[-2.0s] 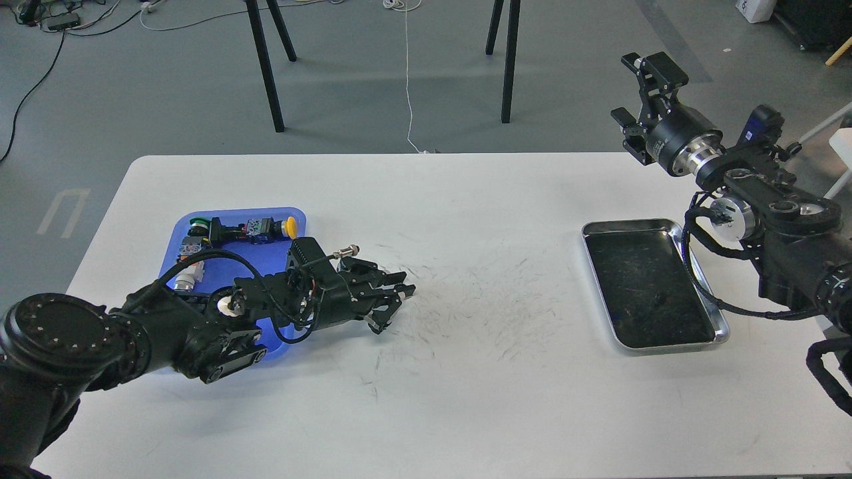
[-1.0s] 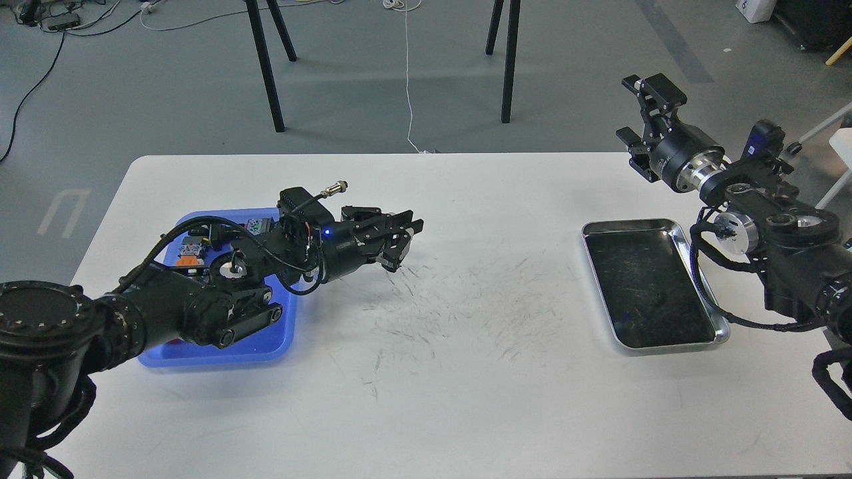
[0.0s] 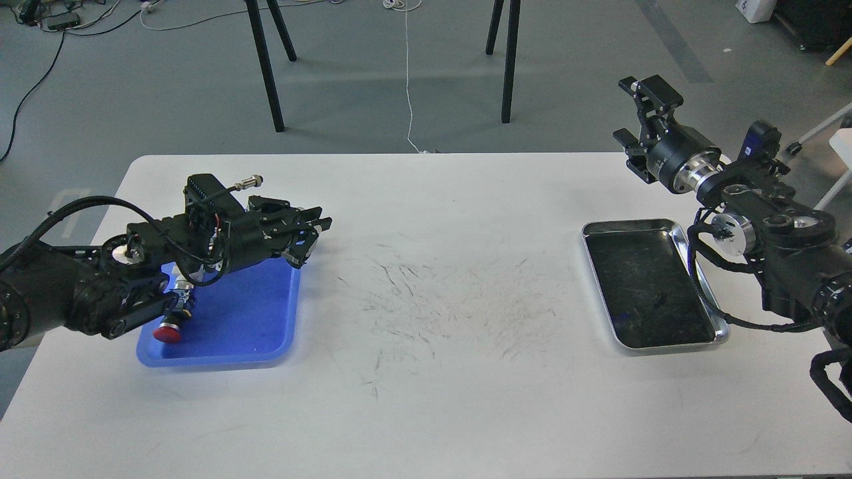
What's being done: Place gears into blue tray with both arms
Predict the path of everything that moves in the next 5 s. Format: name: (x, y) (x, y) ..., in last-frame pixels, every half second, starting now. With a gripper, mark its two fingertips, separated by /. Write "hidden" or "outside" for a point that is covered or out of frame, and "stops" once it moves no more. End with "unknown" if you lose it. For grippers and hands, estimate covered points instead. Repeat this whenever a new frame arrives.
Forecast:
small black gear: (325, 222) (302, 235) (288, 251) (267, 260) (266, 262) (261, 255) (262, 257) (268, 254) (270, 261) (273, 274) (272, 274)
robot's left gripper: (328, 221)/(322, 215) (303, 234)/(297, 228) (285, 250)/(280, 243) (270, 263)/(264, 256) (269, 263)/(264, 256) (264, 256)/(258, 248) (265, 260)/(258, 250) (270, 257)/(264, 247) (274, 265)/(266, 252) (277, 263)/(262, 242) (282, 162)/(252, 141)

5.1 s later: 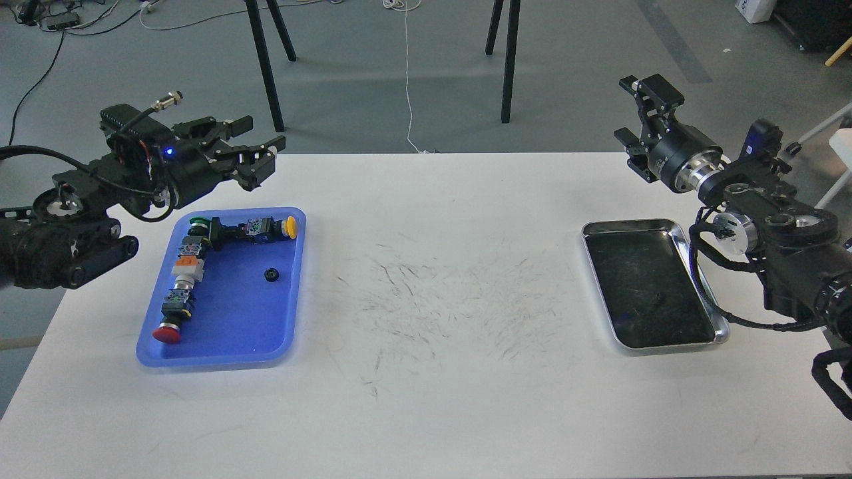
robot's left gripper: (282, 136)/(249, 118) (342, 23)/(312, 47) outside/(369, 25) (408, 7)/(390, 48) (409, 37)/(390, 75) (424, 60)/(405, 96) (417, 63)/(398, 99) stops
robot's right gripper: (624, 82)/(618, 130) (606, 99)/(605, 145) (568, 183)/(599, 204) (601, 180)/(635, 196) (642, 245)/(682, 251) (654, 297)/(692, 305) (642, 297)/(672, 306) (652, 291)/(678, 298) (652, 291)/(674, 297) (641, 296)/(658, 301) (648, 299)/(652, 300)

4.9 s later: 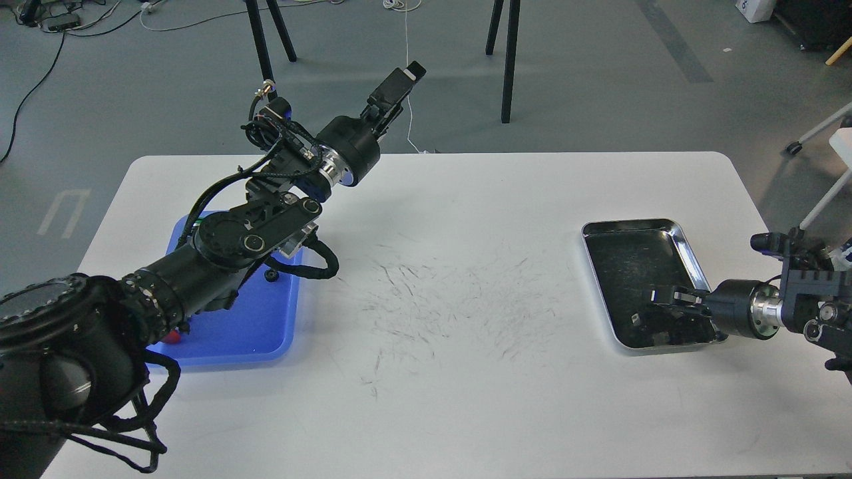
small black gear: (659, 299) (660, 275) (662, 241) (637, 204) (544, 218) (467, 259) (446, 278) (443, 284) (449, 282) (433, 298) (433, 309)
robot's right gripper: (646, 298)/(653, 300) (654, 299)/(654, 299) (666, 255)/(667, 256) (644, 197)/(645, 198) (529, 220)/(530, 221) (448, 267)/(450, 268) (426, 286)/(428, 287) (444, 278)/(447, 279) (445, 284)/(448, 285) (429, 298)/(434, 300) (428, 303)/(440, 306)

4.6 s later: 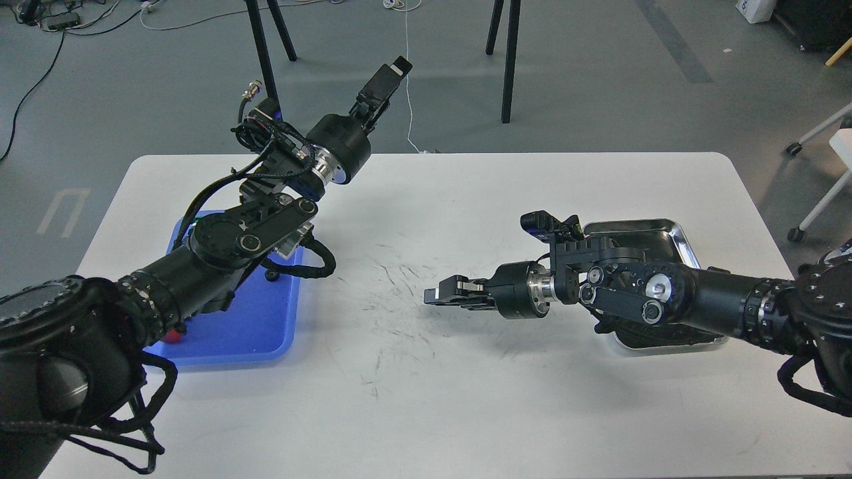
small black gear: (431, 299) (434, 312) (438, 318) stops
robot's left gripper: (402, 63)/(384, 99) (402, 66)/(384, 102) (402, 66)/(384, 102) (403, 71)/(384, 105) (434, 138)/(401, 151) (438, 201)/(402, 178) (453, 289)/(429, 242) (444, 301)/(425, 255) (475, 321)/(460, 279) (468, 321)/(455, 284) (461, 333)/(451, 300)
robot's right gripper: (428, 300)/(434, 302) (427, 303)/(441, 306) (452, 264)/(486, 274) (506, 153)/(533, 177) (591, 32)/(587, 84) (609, 6)/(601, 61) outside/(600, 47) outside/(599, 49) (604, 2)/(599, 59) (600, 36)/(598, 89) (600, 38)/(599, 90)

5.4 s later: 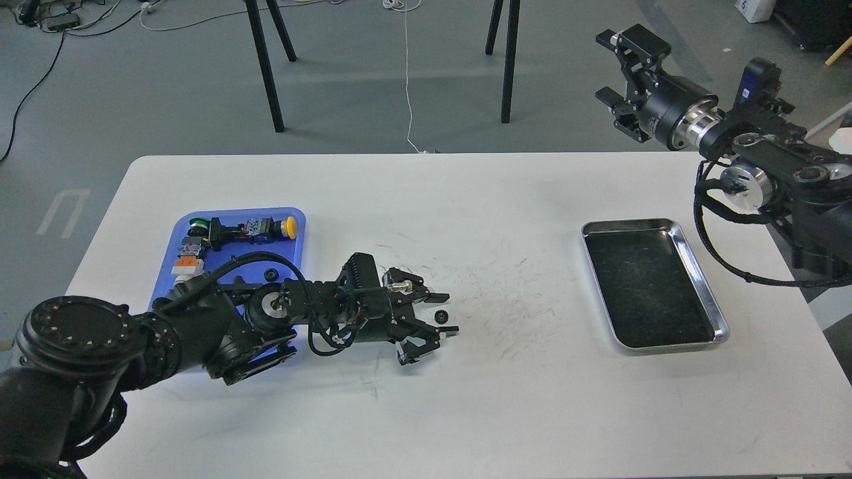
small black gear: (442, 317) (441, 316) (442, 299) (450, 244) (443, 172) (410, 96) (347, 91) (281, 132) (242, 183) (218, 237) (223, 279)
robot's left gripper: (452, 330)/(445, 305) (444, 325)/(439, 310) (439, 319)/(438, 313) (462, 234)/(459, 229) (454, 167)/(450, 164) (414, 83)/(409, 81) (343, 88)/(338, 88) (269, 127)/(264, 126) (252, 188)/(246, 186) (226, 237)/(220, 234) (232, 279)/(226, 275)
robot's right gripper: (600, 38)/(599, 90) (597, 36)/(596, 88) (597, 38)/(596, 90) (609, 90)/(611, 137) (615, 91)/(616, 138) (615, 139)/(616, 183) (617, 137)/(618, 181) (615, 125)/(614, 169) (617, 122)/(616, 167) stops

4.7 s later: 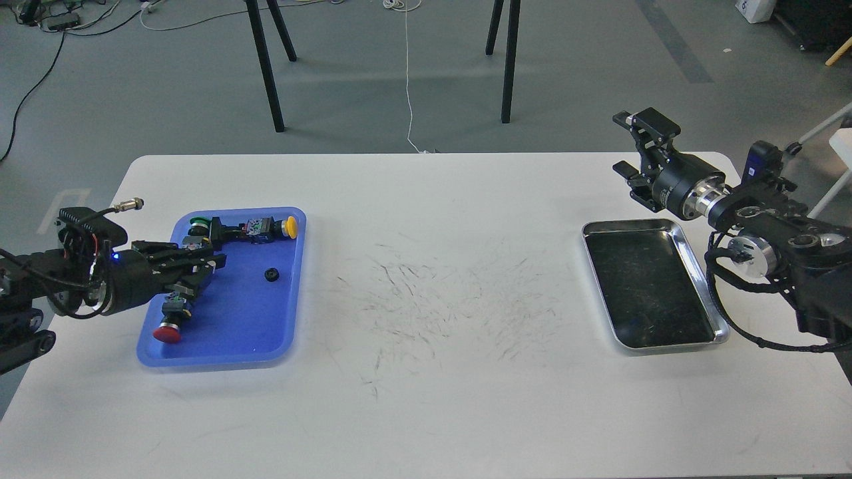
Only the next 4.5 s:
small black gear: (216, 259) (229, 293) (239, 305) (244, 310) stops
robot's left gripper: (220, 262)/(214, 258) (236, 297)/(230, 293) (246, 307)/(240, 302) (252, 310)/(239, 299) (255, 304)/(237, 288) (270, 220)/(237, 213) (306, 125)/(277, 140) (300, 29)/(295, 74) outside/(321, 51) (314, 25)/(322, 76)
robot's right gripper: (617, 117)/(616, 162) (617, 116)/(616, 162) (618, 115)/(617, 161) (617, 116)/(616, 161) (618, 115)/(617, 160) (618, 120)/(618, 165) (629, 130)/(630, 174) (629, 130)/(628, 174) (641, 102)/(632, 149) (640, 101)/(630, 148)

